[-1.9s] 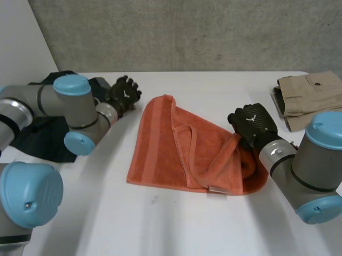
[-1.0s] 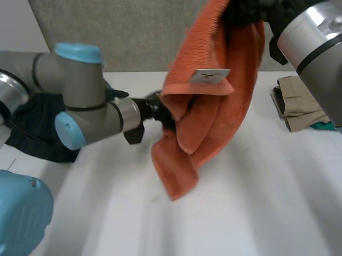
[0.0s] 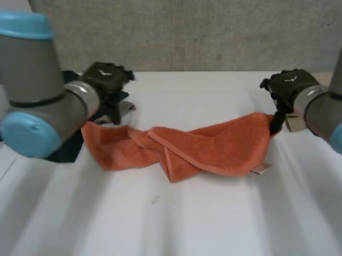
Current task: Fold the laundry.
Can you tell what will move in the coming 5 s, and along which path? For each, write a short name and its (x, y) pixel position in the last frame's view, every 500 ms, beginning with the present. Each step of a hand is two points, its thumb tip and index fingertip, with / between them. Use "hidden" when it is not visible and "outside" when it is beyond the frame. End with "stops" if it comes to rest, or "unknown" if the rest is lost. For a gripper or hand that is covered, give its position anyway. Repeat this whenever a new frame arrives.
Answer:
orange towel: (184, 147) (187, 165) (187, 165) (190, 122) (194, 116) (185, 70) (180, 121) (177, 136) (175, 136) (201, 114) (211, 110)
left robot hand: (116, 123)/(133, 78) (88, 147)/(96, 107) (91, 139)/(99, 97) (115, 149)/(134, 108) (139, 157)/(155, 127) (112, 44)/(122, 33) (120, 135)/(131, 103) (117, 159)/(131, 122) (107, 152)/(125, 117) (111, 148)/(126, 127) (107, 103)/(117, 91)
right robot hand: (274, 132)/(262, 86) (269, 150)/(242, 102) (180, 168)/(177, 137) (198, 61)/(192, 32) (195, 21)/(192, 7) (257, 11)/(250, 3) (253, 122)/(237, 93) (246, 146)/(229, 116) (243, 141)/(227, 117) (276, 67)/(275, 50) (298, 43)/(296, 25)

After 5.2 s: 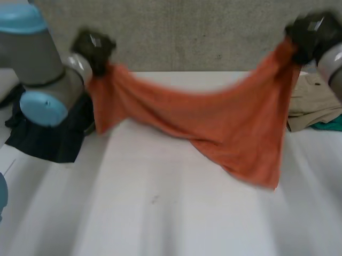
orange towel: (206, 117) (174, 56) (184, 125) (182, 127) (179, 130) (190, 128) (195, 67) (192, 83) (187, 138) (185, 149) (187, 136)
left robot hand: (100, 74)/(110, 61) (96, 65)/(104, 51) (94, 156)/(108, 124) (88, 150)/(101, 128) (81, 144)/(94, 132) (89, 111)/(101, 99) (71, 43)/(81, 35) (75, 92)/(85, 81) (79, 154)/(94, 139) (75, 156)/(92, 139) (84, 144)/(98, 126)
right robot hand: (297, 59)/(289, 38) (281, 71)/(274, 52) (283, 138)/(274, 118) (292, 136)/(281, 116) (300, 133)/(289, 114) (313, 113)/(300, 95) (326, 52)/(317, 36) (310, 88)/(302, 71) (304, 142)/(293, 124) (309, 148)/(297, 130) (300, 149)/(290, 130)

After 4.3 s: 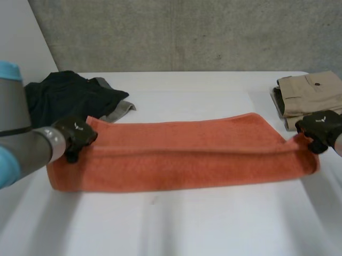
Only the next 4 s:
orange towel: (184, 155) (186, 142) (188, 128) (190, 120) (191, 120) (192, 120) (190, 123) (190, 122) (188, 117)
left robot hand: (72, 161)/(90, 144) (81, 148)/(95, 131) (89, 136)/(101, 118) (92, 128)/(102, 110) (90, 127)/(99, 109) (89, 123)/(98, 107) (87, 130)/(95, 113) (88, 127)/(95, 111) (88, 124)/(95, 109)
right robot hand: (312, 148)/(299, 131) (303, 148)/(292, 130) (294, 149)/(286, 129) (288, 149)/(279, 126) (285, 151)/(275, 123) (284, 163)/(273, 135) (281, 167)/(271, 143) (281, 168)/(271, 146) (284, 145)/(278, 133)

